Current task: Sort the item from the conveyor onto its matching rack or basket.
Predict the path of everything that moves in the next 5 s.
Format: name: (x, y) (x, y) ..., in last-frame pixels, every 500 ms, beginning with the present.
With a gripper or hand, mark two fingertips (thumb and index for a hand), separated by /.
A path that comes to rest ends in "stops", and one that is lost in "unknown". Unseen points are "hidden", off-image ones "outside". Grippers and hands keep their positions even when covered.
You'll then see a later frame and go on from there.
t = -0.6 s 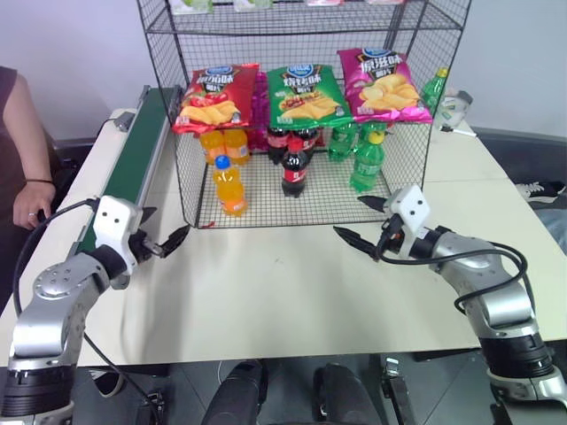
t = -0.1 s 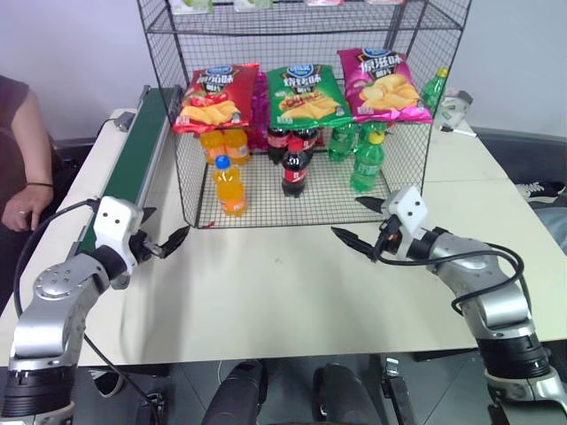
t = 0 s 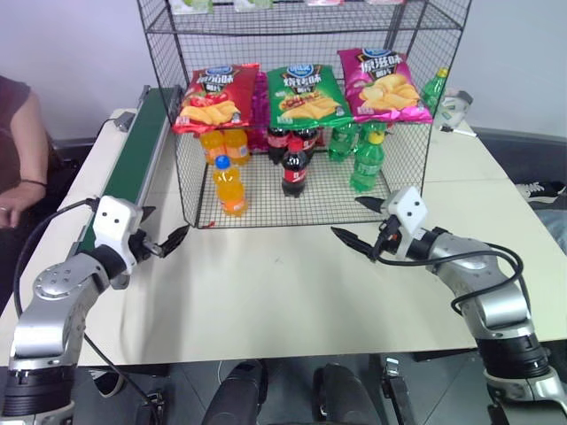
orange soda bottle with blue cap: (229, 188) (229, 188) (229, 188) (195, 166) (100, 101) (117, 79) (135, 95) (128, 109) (121, 125) (112, 142) (103, 160)
left gripper: (156, 207)/(190, 225) (155, 209)/(189, 226) (154, 211)/(188, 228) (152, 212)/(187, 228) (142, 206)/(179, 218) (114, 197)/(157, 203) (103, 200)/(150, 203) (97, 206)/(145, 208) (89, 206)/(137, 206) (80, 206)/(129, 205) (67, 203)/(116, 201)
right gripper: (330, 227)/(354, 198) (327, 227)/(351, 197) (324, 227)/(348, 197) (323, 224)/(347, 195) (324, 223)/(347, 194) (323, 222)/(347, 194) (320, 221)/(345, 192) (317, 221)/(342, 192) (307, 225)/(331, 196) (283, 235)/(306, 204) (280, 239)/(302, 207)
human hand: (0, 218)/(3, 227) (106, 190)/(115, 193) (213, 162)/(228, 159) (164, 141)/(181, 132) (65, 64)/(92, 61) (94, 57)/(114, 54) (84, 113)/(102, 106) (18, 210)/(32, 200) (12, 227)/(26, 236) (14, 224)/(23, 231) (16, 223)/(24, 230)

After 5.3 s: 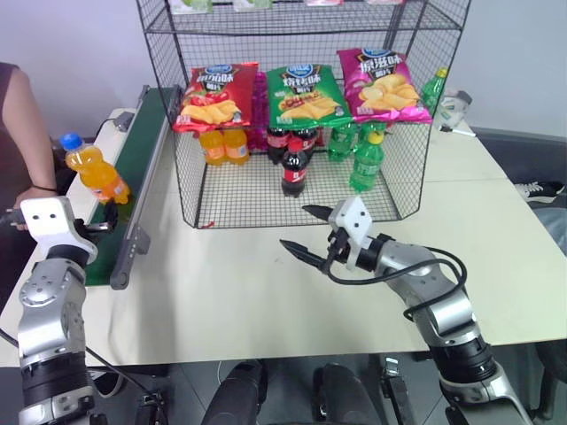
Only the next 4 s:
orange soda bottle with blue cap: (97, 172) (88, 191) (81, 207) (99, 165) (185, 184) (223, 185) (231, 185) stops
left gripper: (62, 202)/(112, 199) (46, 189)/(97, 187) (53, 193)/(94, 188) (70, 150)/(117, 145) (169, 170)/(202, 171) (208, 172)/(235, 171) (216, 173)/(243, 171) (203, 163)/(241, 164) (193, 158)/(227, 172)
right gripper: (279, 239)/(301, 207) (277, 240)/(299, 207) (276, 241)/(298, 208) (276, 242)/(298, 208) (298, 227)/(321, 196) (308, 224)/(333, 194) (312, 224)/(338, 195) (311, 224)/(337, 194) (310, 221)/(335, 190)

